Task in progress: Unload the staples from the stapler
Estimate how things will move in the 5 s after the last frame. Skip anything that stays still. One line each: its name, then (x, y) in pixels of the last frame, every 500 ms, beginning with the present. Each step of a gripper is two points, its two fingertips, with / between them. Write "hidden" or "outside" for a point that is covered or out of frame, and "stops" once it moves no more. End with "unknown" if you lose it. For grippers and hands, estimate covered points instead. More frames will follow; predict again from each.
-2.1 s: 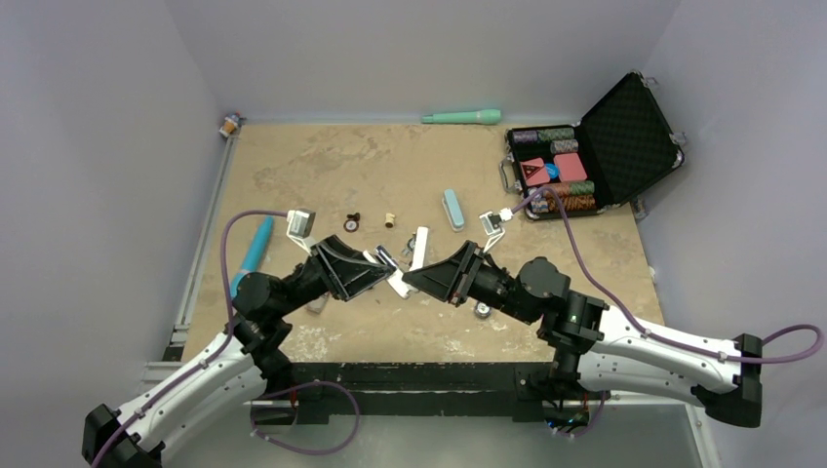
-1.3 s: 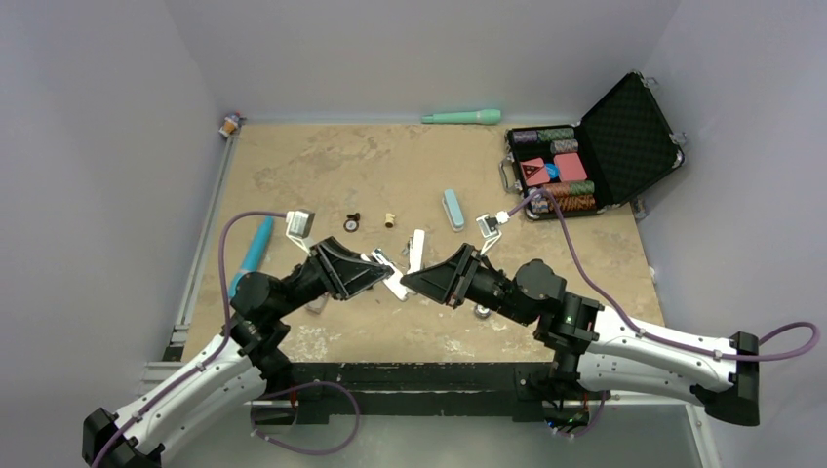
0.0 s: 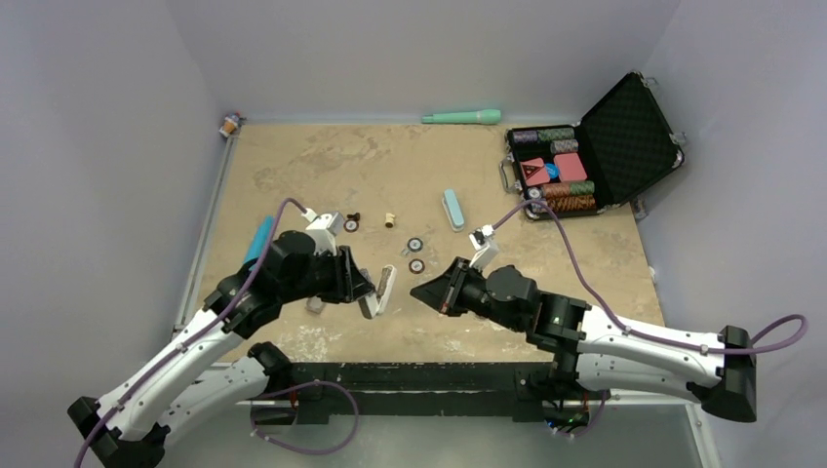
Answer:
white stapler: (377, 291) (378, 285) (381, 278) (380, 272) (377, 258) (383, 243) (384, 248) (384, 251) (385, 256) (386, 261) (385, 263)
robot's left gripper: (363, 285)/(373, 286) (365, 278)/(376, 280) (373, 269)/(385, 271) (380, 263)/(391, 265) (372, 244)/(384, 243) (379, 236)/(390, 235) (379, 244)/(391, 243) (380, 244)/(390, 243) (378, 247)/(388, 247) (381, 252)/(388, 254) (380, 257)/(384, 261)
robot's right gripper: (412, 291)/(412, 291) (393, 263)/(393, 263) (404, 242)/(404, 242) (393, 242)/(393, 242) (404, 288)/(404, 288) (393, 300)/(393, 300) (397, 306)/(397, 306) (377, 313)/(401, 311) (395, 314)/(409, 310) (406, 306)/(413, 295) (388, 294)/(395, 274)

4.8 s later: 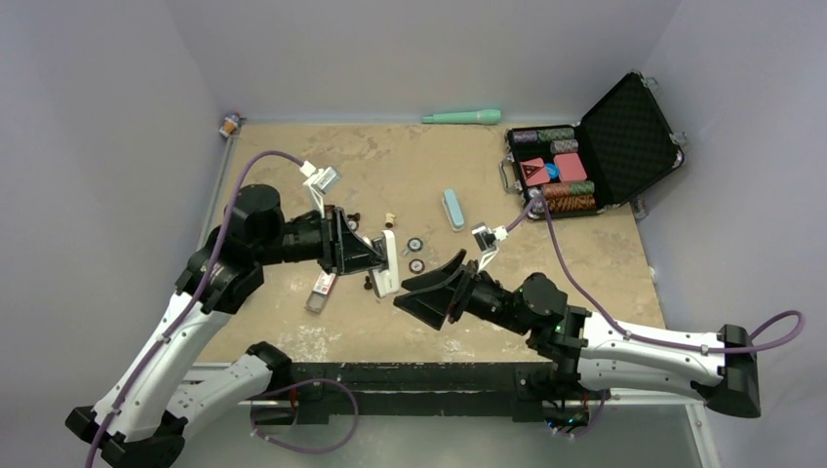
white stapler: (386, 264) (383, 262) (378, 263) (376, 271) (380, 279) (401, 271) (456, 232) hidden (473, 231) (468, 235) (467, 237)
robot's left gripper: (380, 256)/(386, 259) (379, 258)/(382, 261) (376, 261)/(380, 265) (364, 259)/(378, 271) (323, 269)/(352, 279) (294, 287)/(328, 298) (288, 287)/(323, 294) (286, 287)/(322, 293) (287, 287)/(323, 293) (286, 286)/(322, 293) (286, 280)/(326, 282)
robot's right gripper: (395, 299)/(402, 283) (378, 293)/(387, 272) (370, 289)/(374, 281) (373, 290)/(377, 282) (387, 288)/(391, 283) (401, 278)/(407, 276) (457, 235)/(467, 238) (480, 222)/(490, 225) (470, 230)/(479, 232) (455, 236)/(483, 242) (429, 251)/(460, 253)

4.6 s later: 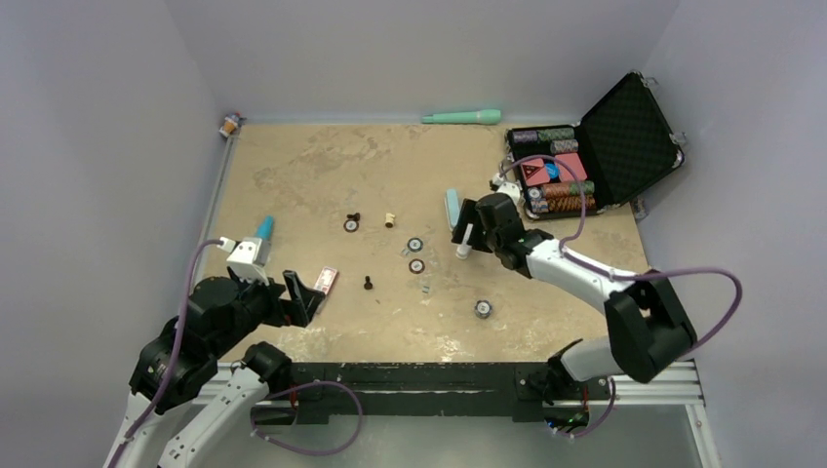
small staple box: (322, 290) (322, 290) (322, 290) (323, 290) (329, 292) (339, 294) (348, 296) (357, 299) (365, 293) stops
robot's left gripper: (286, 286)/(323, 292) (288, 279)/(329, 280) (310, 277)/(348, 275) (314, 279)/(347, 273) (315, 284)/(346, 278) (340, 288)/(364, 279) (337, 302)/(363, 292) (352, 310)/(375, 298) (364, 299)/(388, 287) (317, 286)/(346, 285) (301, 299)/(330, 304)
robot's right gripper: (454, 232)/(484, 238) (422, 270)/(451, 271) (404, 313)/(430, 310) (397, 348)/(422, 343) (388, 356)/(416, 350) (389, 357)/(416, 351) (387, 359)/(414, 352) (394, 350)/(418, 346) (399, 348)/(425, 346) (418, 326)/(447, 331) (420, 273)/(449, 277)

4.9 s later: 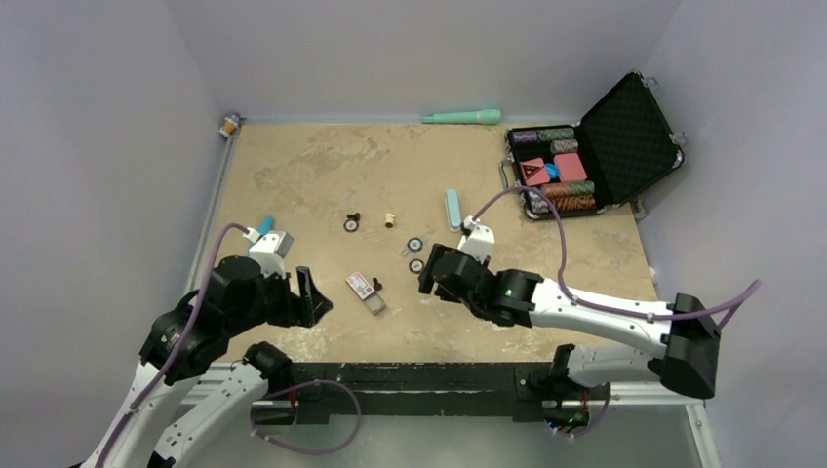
robot's right gripper: (421, 277)/(450, 282) (416, 273)/(437, 270) (412, 272)/(424, 270) (415, 280)/(424, 279) (421, 287)/(430, 286) (417, 291)/(430, 289) (416, 287)/(430, 285) (412, 288)/(425, 286) stops

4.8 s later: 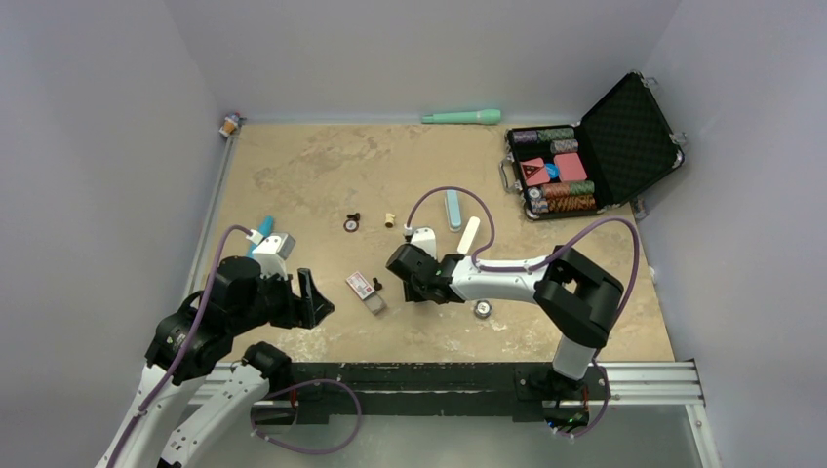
robot's right gripper: (411, 291)/(423, 289) (413, 290)/(421, 289) (415, 290)/(419, 290) (415, 293)/(415, 293) (403, 296)/(403, 296) (380, 288)/(380, 288) (375, 294)/(375, 294) (368, 295)/(368, 295) stops

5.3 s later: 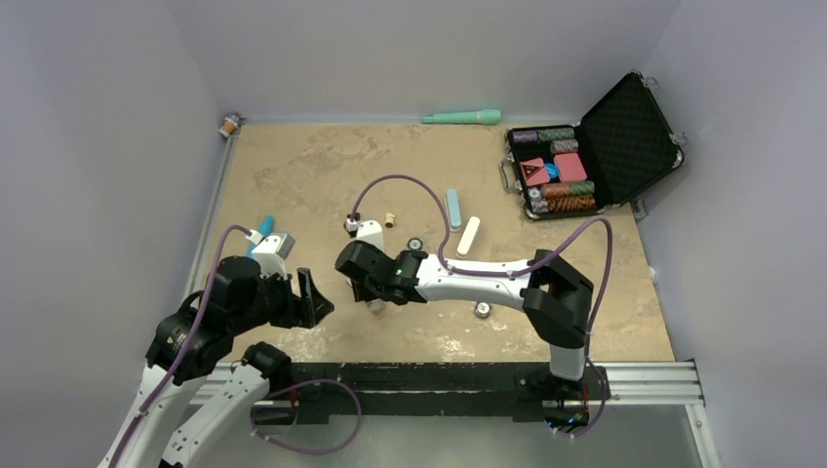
robot's right gripper: (358, 287)/(370, 284) (375, 263)/(392, 260) (388, 252)/(405, 250) (394, 250)/(411, 250) (394, 251)/(408, 250) (395, 249)/(405, 248) (395, 247)/(402, 247) (397, 248)/(401, 248) (395, 251)/(399, 251) (380, 271)/(384, 270) (371, 287)/(375, 286)

